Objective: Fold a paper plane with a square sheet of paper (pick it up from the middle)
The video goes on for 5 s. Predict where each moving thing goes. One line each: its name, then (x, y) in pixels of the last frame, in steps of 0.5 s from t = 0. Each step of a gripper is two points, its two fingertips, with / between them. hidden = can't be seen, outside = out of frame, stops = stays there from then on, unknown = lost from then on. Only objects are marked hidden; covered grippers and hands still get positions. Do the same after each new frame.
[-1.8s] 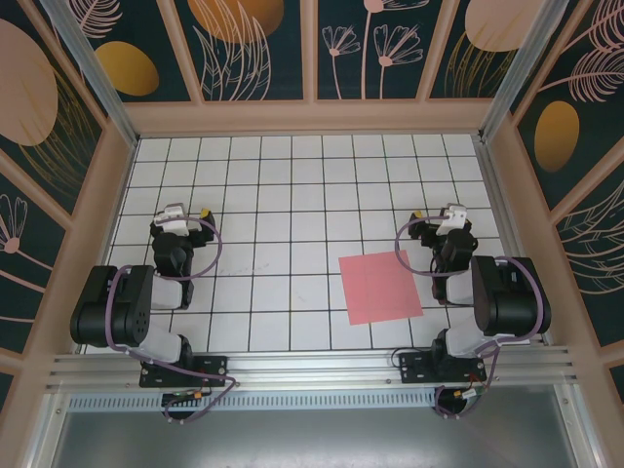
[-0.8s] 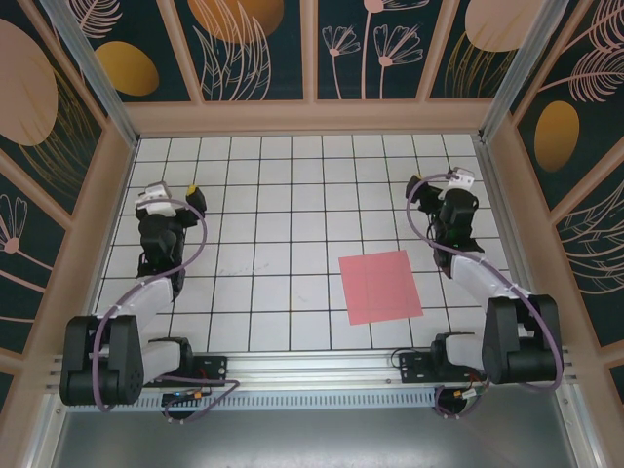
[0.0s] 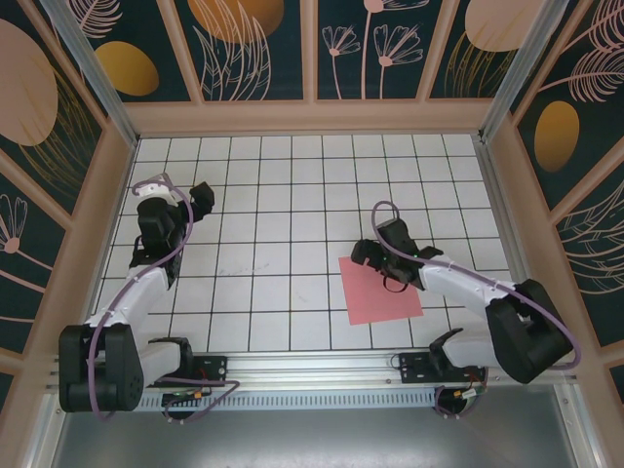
pink square paper sheet: (379, 287) (369, 273) (354, 253) (340, 234) (340, 234) (340, 234) (332, 233) (318, 231) (308, 231) (302, 232) (297, 234)
robot's left gripper: (173, 197)/(202, 185) (183, 201)/(210, 188) (194, 205)/(217, 192) (200, 210)/(222, 196) (203, 212)/(224, 198) (203, 213)/(225, 199) (204, 213)/(225, 199) (204, 213)/(225, 199) (219, 217)/(237, 204) (237, 224)/(255, 212) (264, 231)/(276, 223)
robot's right gripper: (360, 254)/(389, 265) (347, 247)/(376, 258) (319, 213)/(346, 220) (323, 230)/(354, 232) (322, 231)/(353, 227) (325, 235)/(353, 229) (332, 233)/(353, 229) (334, 230)/(343, 229) (301, 215)/(305, 217) (315, 225)/(326, 229) (318, 224)/(330, 228)

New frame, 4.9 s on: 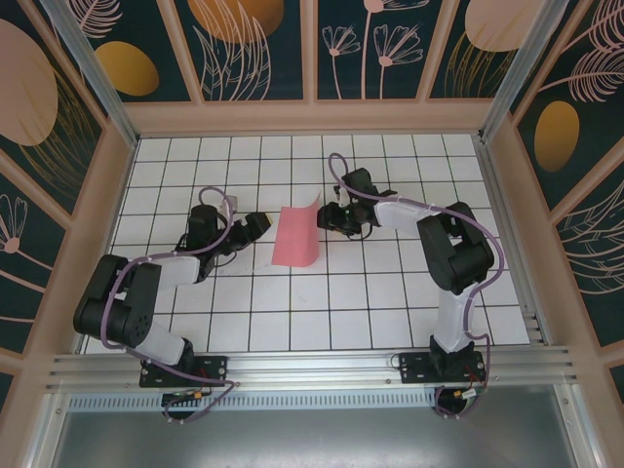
robot's left gripper: (258, 230)/(271, 221) (293, 222)/(308, 218) (304, 235)/(319, 234) (308, 234)/(309, 234) (291, 223)/(291, 223) (273, 236)/(274, 236) (271, 243)/(272, 243) (272, 242)/(273, 242) (254, 229)/(262, 226) (254, 222)/(264, 217) (255, 217)/(266, 212)
robot's right gripper: (318, 224)/(330, 228) (317, 224)/(329, 228) (316, 223)/(328, 228) (316, 223)/(328, 228) (326, 210)/(339, 215) (309, 217)/(323, 221) (290, 223)/(306, 226) (289, 229)/(303, 230) (293, 230)/(302, 231) stops

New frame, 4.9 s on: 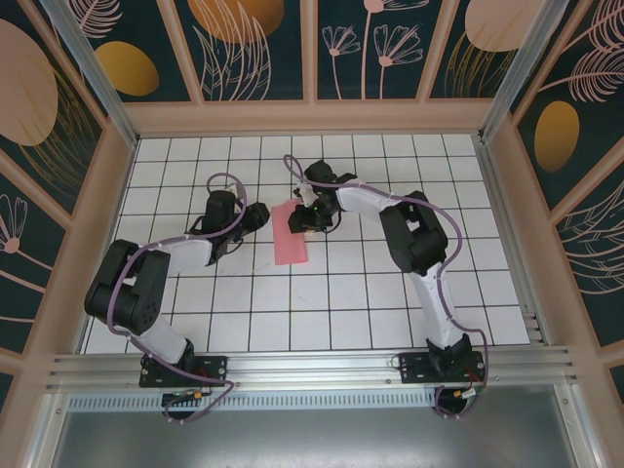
robot's left gripper: (255, 215)/(265, 210) (257, 220)/(267, 215) (260, 221)/(269, 217) (262, 222)/(269, 218) (269, 224)/(275, 221) (275, 227)/(278, 225) stops
robot's right gripper: (293, 232)/(303, 232) (294, 233)/(303, 232) (294, 233)/(304, 232) (294, 233)/(304, 232) (294, 234)/(304, 232) (294, 234)/(304, 233) (294, 234)/(304, 233) (302, 225)/(319, 225) (298, 225)/(315, 225) (293, 220)/(313, 222) (287, 218)/(305, 220)

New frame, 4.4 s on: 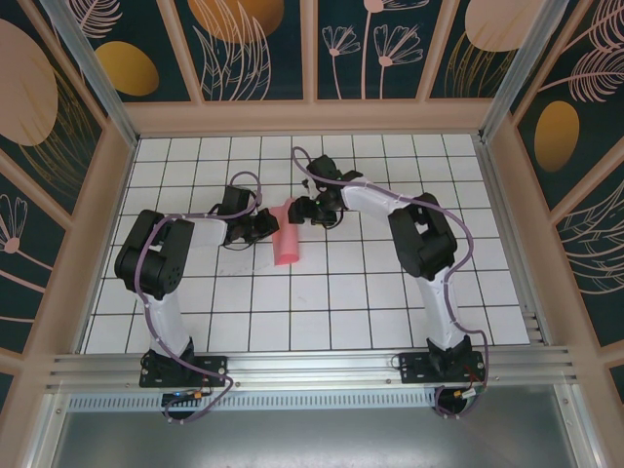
robot's left gripper: (276, 228)/(277, 227) (276, 228)/(277, 227) (276, 228)/(277, 227) (276, 226)/(279, 225) (264, 210)/(269, 208) (266, 214)/(270, 212) (270, 216)/(274, 215) (273, 219)/(276, 218) (276, 225)/(278, 224) stops

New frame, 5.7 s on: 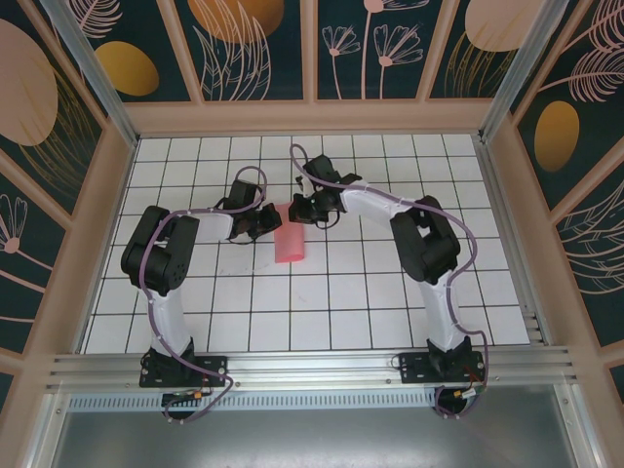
robot's right gripper: (292, 219)/(293, 219) (294, 228)/(295, 228) (304, 234)/(305, 234) (294, 213)/(294, 213) (300, 222)/(301, 222) (305, 209)/(305, 209) (294, 211)/(294, 211) (303, 202)/(304, 202) (306, 217)/(306, 218) (299, 236)/(299, 236) (302, 245)/(303, 245)

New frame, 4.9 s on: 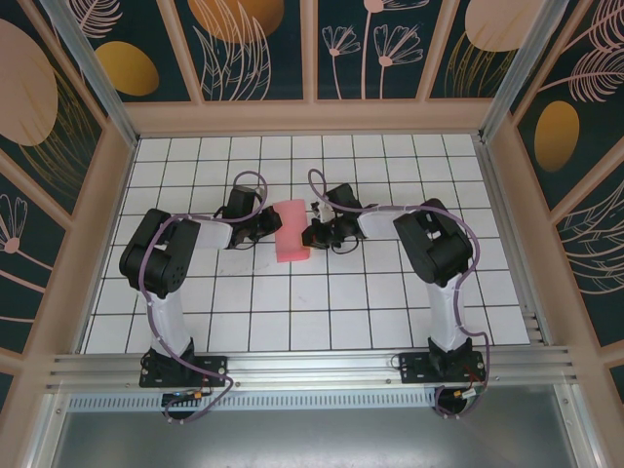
pink square paper sheet: (292, 231) (292, 231) (292, 231) (292, 231) (292, 232) (295, 234) (301, 237) (306, 238) stops
robot's left gripper: (278, 224)/(278, 224) (278, 224)/(278, 223) (278, 224)/(278, 223) (278, 223)/(278, 223) (280, 223)/(280, 223) (272, 222)/(275, 221) (288, 240)/(293, 239) (308, 250)/(308, 250) (306, 256)/(307, 256) stops
robot's right gripper: (302, 245)/(302, 245) (306, 249)/(307, 249) (296, 241)/(296, 241) (306, 259)/(306, 259) (301, 216)/(301, 216) (296, 212)/(297, 212) (329, 230)/(329, 230) (319, 232)/(320, 232) (313, 245)/(313, 245) stops

